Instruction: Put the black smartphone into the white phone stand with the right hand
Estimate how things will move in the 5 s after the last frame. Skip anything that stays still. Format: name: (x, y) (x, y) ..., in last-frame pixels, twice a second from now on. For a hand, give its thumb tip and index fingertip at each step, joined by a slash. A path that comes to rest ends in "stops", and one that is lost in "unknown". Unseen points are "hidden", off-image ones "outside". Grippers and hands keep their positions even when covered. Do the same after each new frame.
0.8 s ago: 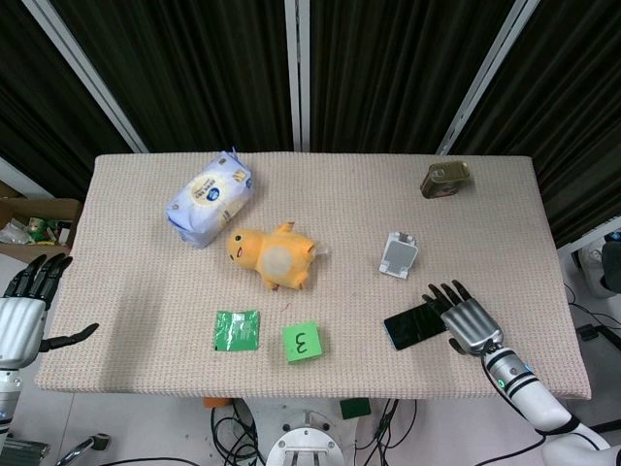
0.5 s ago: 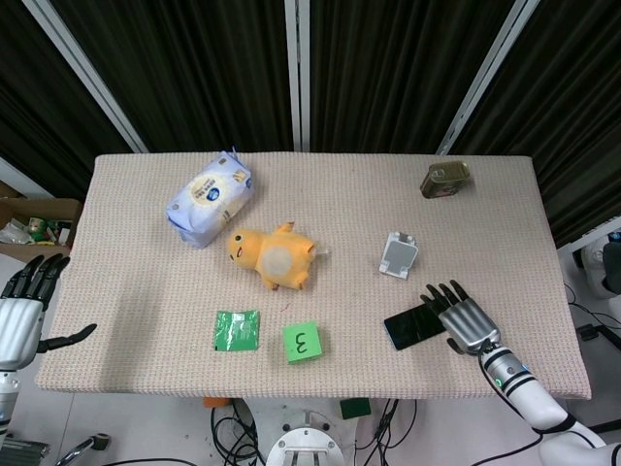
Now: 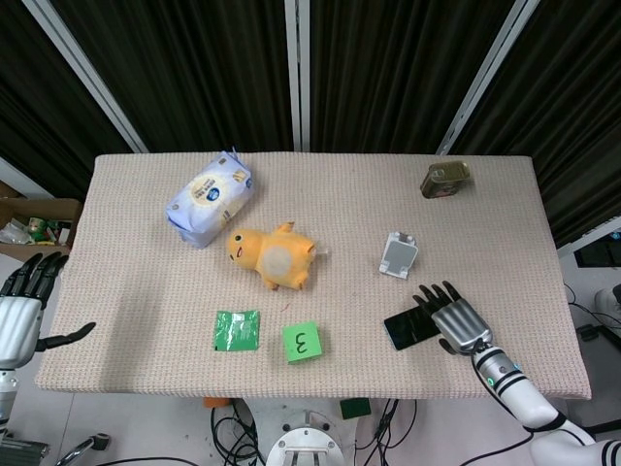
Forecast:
black smartphone: (417, 325) (417, 325) (420, 325) (414, 327) (411, 327) (412, 299) (414, 273) (423, 252) (421, 241) (411, 238) (404, 238)
left robot hand: (95, 323)/(68, 256) (97, 323)/(72, 255) (96, 322)/(71, 255) (97, 322)/(72, 256) (95, 323)/(70, 256) (95, 323)/(70, 256) (96, 324)/(72, 257) (97, 324)/(72, 257) (90, 324)/(68, 257) (85, 324)/(65, 258) (82, 325)/(63, 259)
right robot hand: (441, 339)/(413, 296) (440, 336)/(414, 295) (440, 333)/(421, 302) (434, 336)/(418, 304) (431, 335)/(417, 305) (429, 308)/(413, 278) (427, 283)/(407, 258) (431, 264)/(401, 256) (429, 253)/(397, 249) (422, 249)/(389, 244) (416, 248)/(382, 243)

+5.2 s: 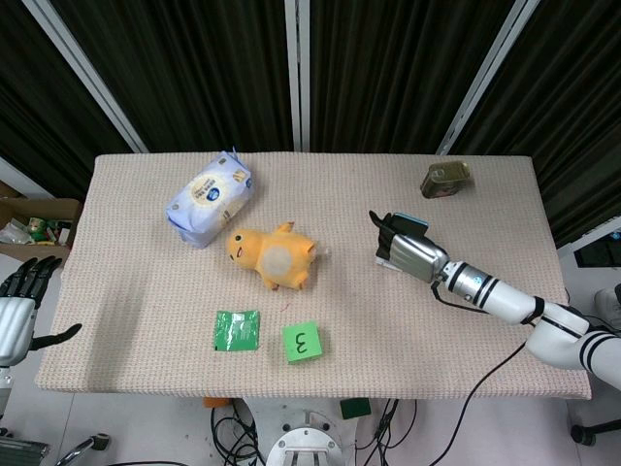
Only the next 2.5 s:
right robot hand: (413, 248)/(379, 243) (411, 250)/(376, 245) (411, 251)/(377, 246) (414, 253)/(377, 240) (413, 254)/(376, 233) (462, 276)/(436, 234)

